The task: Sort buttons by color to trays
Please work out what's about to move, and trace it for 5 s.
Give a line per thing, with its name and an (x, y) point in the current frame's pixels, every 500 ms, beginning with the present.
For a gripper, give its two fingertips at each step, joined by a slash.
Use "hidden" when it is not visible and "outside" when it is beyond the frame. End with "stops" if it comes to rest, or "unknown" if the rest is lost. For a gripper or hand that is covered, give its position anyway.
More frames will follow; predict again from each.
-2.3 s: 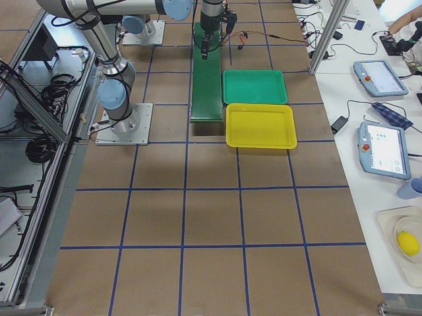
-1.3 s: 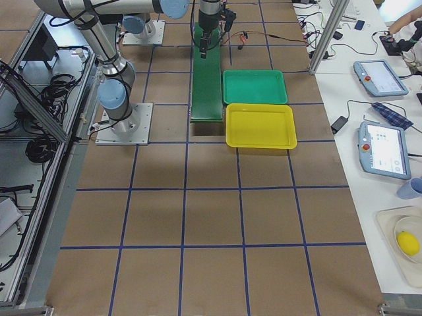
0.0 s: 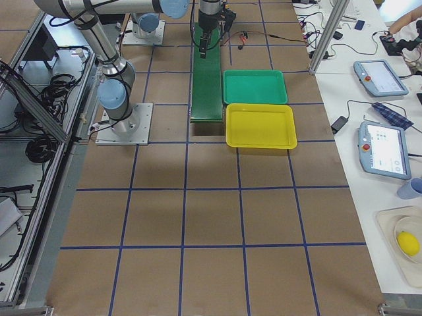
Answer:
robot's left gripper: outside (218, 9)/(218, 15) (216, 16)/(216, 21) (215, 18)/(215, 21) (220, 13)/(220, 16) (221, 14)/(219, 17) (216, 22)/(209, 23) (215, 26)/(208, 26) (211, 32)/(202, 31) (213, 31)/(199, 30) (221, 19)/(209, 23)

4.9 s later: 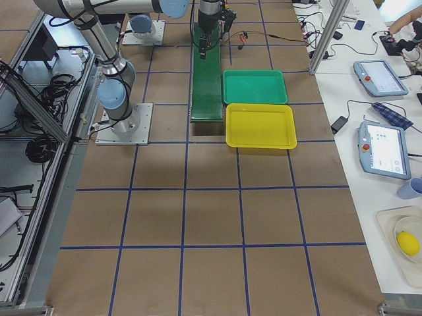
plain orange cylinder: hidden hidden hidden (207, 49) (207, 51) (207, 53) (207, 54) (207, 56) (207, 58) (206, 60) (206, 62)
robot's left gripper: (220, 21)/(208, 24) (219, 9)/(210, 14) (219, 6)/(213, 11) (216, 11)/(211, 16) (217, 13)/(212, 18) (217, 14)/(214, 17) (220, 13)/(216, 15) (219, 19)/(212, 20) (211, 32)/(203, 32) (212, 32)/(198, 33) (220, 20)/(208, 25)

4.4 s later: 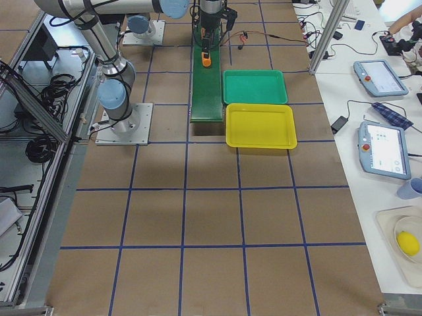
plain orange cylinder: (206, 60) (206, 62) (206, 64) (206, 65) (206, 67) (206, 69) (206, 71) (206, 73) (206, 75) (206, 78) (206, 80)
robot's left gripper: (211, 34)/(199, 34) (218, 24)/(205, 28) (224, 14)/(214, 19) (227, 11)/(220, 16) (228, 9)/(222, 15) (231, 9)/(225, 14) (232, 11)/(227, 16) (233, 13)/(228, 18) (232, 16)/(229, 19) (233, 13)/(231, 15) (232, 10)/(228, 11)
robot's right gripper: (211, 46)/(207, 58) (211, 46)/(206, 58) (210, 46)/(206, 59) (211, 46)/(205, 59) (212, 46)/(205, 58) (215, 46)/(204, 57) (217, 45)/(203, 54) (216, 46)/(200, 54) stops

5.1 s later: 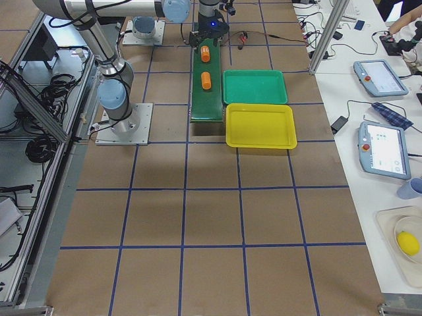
plain orange cylinder: (206, 80) (206, 83) (206, 86) (206, 88) (206, 91) (206, 93) (206, 96) (206, 99) (206, 101) (206, 104) (206, 107)
orange cylinder with white print: (205, 54) (205, 56) (205, 58) (205, 60) (205, 63) (205, 65) (205, 67) (205, 70) (205, 72) (205, 74) (205, 77)
green push button with black body: hidden hidden hidden (204, 43) (204, 45) (204, 47) (204, 49) (204, 51) (204, 53) (204, 55) (204, 57)
robot's left gripper: (231, 11)/(227, 12) (219, 25)/(214, 25) (209, 33)/(204, 33) (215, 30)/(201, 30) (224, 14)/(212, 18) (224, 7)/(215, 11) (228, 6)/(220, 11) (227, 9)/(220, 13) (224, 11)/(220, 13) (225, 12)/(221, 13) (224, 16)/(220, 17)

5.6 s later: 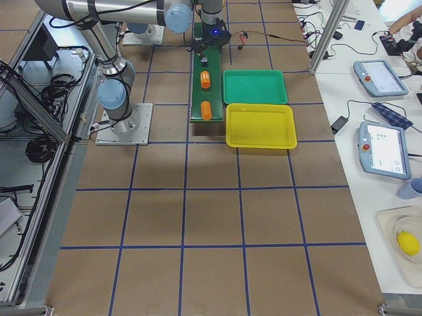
plain orange cylinder: (206, 111) (206, 114) (207, 126) (208, 139) (208, 149) (204, 150) stops
orange cylinder with white print: (205, 80) (205, 82) (205, 85) (205, 87) (205, 90) (205, 92) (205, 95) (205, 97) (205, 100) (205, 102) (205, 105)
green push button with black body: (204, 60) (204, 62) (204, 64) (204, 66) (204, 68) (204, 70) (204, 73) (204, 76) (204, 78) (204, 80) (205, 82)
robot's left gripper: (212, 30)/(207, 30) (212, 33)/(201, 32) (222, 18)/(209, 21) (220, 6)/(210, 11) (218, 5)/(209, 9) (216, 8)/(207, 12) (215, 12)/(209, 14) (217, 12)/(213, 14) (222, 14)/(216, 15) (215, 25)/(209, 24) (212, 33)/(204, 33)
robot's right gripper: (220, 53)/(202, 59) (219, 56)/(201, 61) (220, 57)/(202, 61) (220, 58)/(202, 62) (220, 60)/(203, 64) (219, 62)/(201, 65) (214, 68)/(196, 70) (214, 71)/(197, 74) (213, 76)/(196, 80) (213, 79)/(197, 83) (217, 84)/(201, 87)

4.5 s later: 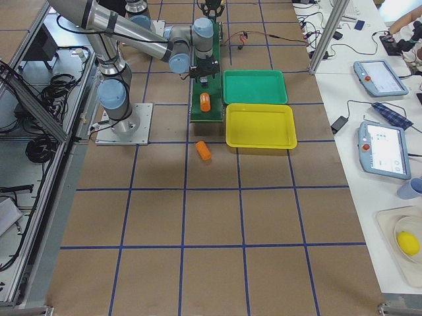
plain orange cylinder: (203, 151) (203, 151) (203, 151) (203, 151) (203, 151) (200, 153) (196, 156) stops
orange cylinder with white print: (205, 102) (205, 105) (205, 107) (205, 110) (205, 113) (210, 123) (216, 133) (221, 142) stops
green push button with black body: (204, 80) (205, 82) (207, 84) (211, 81) (216, 76) (229, 80) (243, 84) (257, 89) stops
yellow push button: hidden hidden hidden hidden (203, 61) (203, 63) (203, 66) (203, 68) (203, 70) (203, 72) (203, 74)
robot's left gripper: (215, 25)/(209, 25) (212, 33)/(204, 33) (223, 18)/(210, 20) (226, 5)/(215, 9) (225, 1)/(217, 5) (222, 2)/(216, 6) (220, 6)/(216, 9) (220, 5)/(217, 7) (224, 6)/(220, 7) (218, 18)/(212, 18) (209, 25)/(202, 24)
robot's right gripper: (213, 79)/(197, 83) (217, 84)/(201, 87) (218, 86)/(203, 89) (215, 87)/(208, 89) (220, 80)/(213, 82) (240, 78)/(233, 80) (257, 82)/(250, 84) (263, 82)/(251, 87) (257, 74)/(241, 79) (231, 69)/(214, 71) (219, 71)/(202, 72)

